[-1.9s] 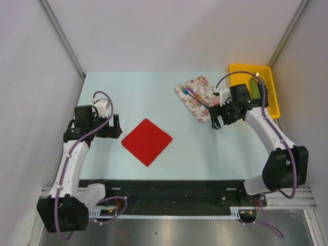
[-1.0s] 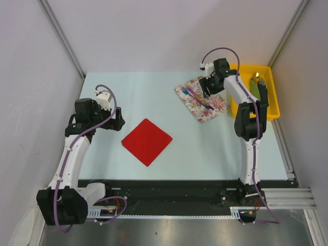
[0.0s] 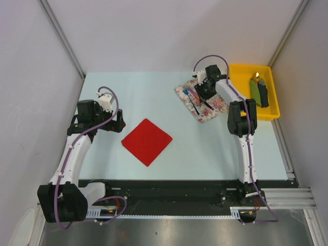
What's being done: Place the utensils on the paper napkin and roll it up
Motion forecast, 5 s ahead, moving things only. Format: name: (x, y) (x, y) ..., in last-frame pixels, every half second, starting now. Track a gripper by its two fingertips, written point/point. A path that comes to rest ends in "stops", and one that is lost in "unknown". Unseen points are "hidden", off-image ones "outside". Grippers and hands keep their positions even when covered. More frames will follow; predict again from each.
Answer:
iridescent knife: (201, 98) (201, 98) (203, 97) (200, 96) (175, 104) (152, 117) (147, 129) (147, 131) (146, 132) stops
robot's left gripper: (110, 120)/(125, 124) (109, 120)/(125, 124) (110, 118)/(125, 122) (113, 124)/(127, 126) (107, 124)/(122, 122) (105, 122)/(119, 119) stops
robot's right gripper: (201, 102)/(205, 99) (202, 100)/(202, 100) (204, 99)/(204, 99) (202, 97)/(202, 97) (174, 105)/(174, 105) (154, 118)/(154, 118) (148, 130)/(148, 130) (149, 133)/(149, 133) (147, 133)/(147, 133) (145, 133)/(145, 133) (144, 134)/(145, 134)

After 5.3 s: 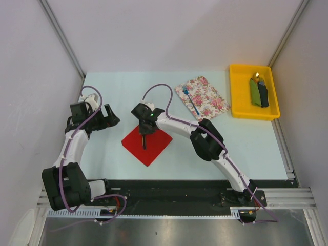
blue fork: (191, 100) (191, 100) (191, 100) (191, 100) (191, 100) (191, 100) (190, 94) (173, 105) (150, 132) stops
robot's left gripper: (105, 124)/(119, 120) (104, 122)/(118, 118) (100, 113)/(114, 111) (100, 114)/(115, 111) (101, 114)/(115, 111) (101, 115)/(115, 111) (99, 114)/(114, 111) (97, 111)/(113, 112) (100, 113)/(116, 114) (101, 115)/(117, 115) (102, 115)/(117, 116)
robot's right gripper: (143, 134)/(146, 134) (139, 125)/(148, 125) (172, 84)/(182, 82) (186, 94)/(193, 93) (188, 98)/(193, 97) (189, 97)/(190, 97) (191, 89)/(191, 89) (156, 108)/(156, 108) (149, 126)/(149, 126) (149, 128)/(149, 128) (148, 129)/(150, 129)

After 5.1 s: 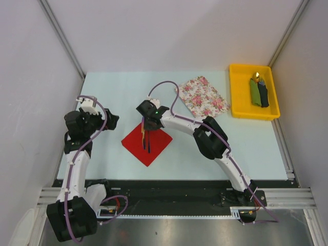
robot's left gripper: (102, 115)/(117, 116) (115, 127)/(125, 139) (142, 157)/(140, 168) (148, 163)/(147, 168) (151, 163)/(151, 163) (149, 163)/(149, 163) (148, 150)/(148, 150) (147, 141)/(147, 141) (147, 140)/(147, 140) (147, 139)/(147, 139) (141, 137)/(143, 143)
robot's right gripper: (147, 129)/(150, 129) (147, 122)/(153, 121) (156, 131)/(167, 131) (156, 130)/(167, 130) (157, 129)/(167, 129) (157, 130)/(167, 130) (158, 132)/(167, 133) (160, 138)/(166, 139) (155, 144)/(158, 145) (152, 150)/(153, 150) (153, 150)/(154, 150)

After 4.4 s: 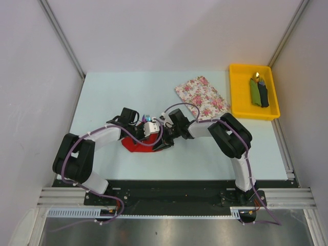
robot's left gripper: (147, 139)/(147, 139) (142, 136)/(143, 142) (140, 142)/(141, 148) (138, 147)/(139, 148) (138, 146)/(139, 148) (129, 137)/(132, 141) (118, 141)/(123, 142) (124, 142)/(128, 141) (128, 140)/(132, 139) (130, 138)/(135, 137) (131, 137)/(135, 137)

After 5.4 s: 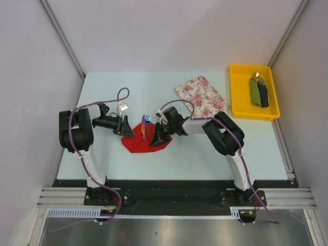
robot's left gripper: (132, 136)/(136, 137) (128, 142)/(130, 142) (126, 144)/(129, 143) (126, 144)/(128, 144) (129, 145)/(129, 145) (133, 142)/(133, 142) (143, 137)/(143, 137) (149, 137)/(149, 137) (149, 137)/(149, 137) (150, 138)/(150, 138) (153, 139)/(153, 139)

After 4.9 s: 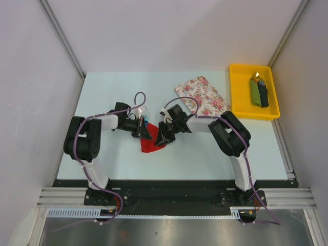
robot's left gripper: (152, 139)/(152, 139) (152, 141)/(156, 141) (152, 140)/(157, 139) (153, 137)/(157, 136) (154, 139)/(156, 138) (154, 139)/(156, 138) (153, 138)/(156, 137) (147, 141)/(148, 141) (149, 151)/(150, 151) (150, 150)/(151, 150) (148, 135)/(149, 135)
robot's right gripper: (155, 145)/(157, 146) (154, 145)/(158, 146) (155, 144)/(159, 146) (155, 141)/(158, 144) (158, 136)/(160, 138) (156, 136)/(159, 138) stops

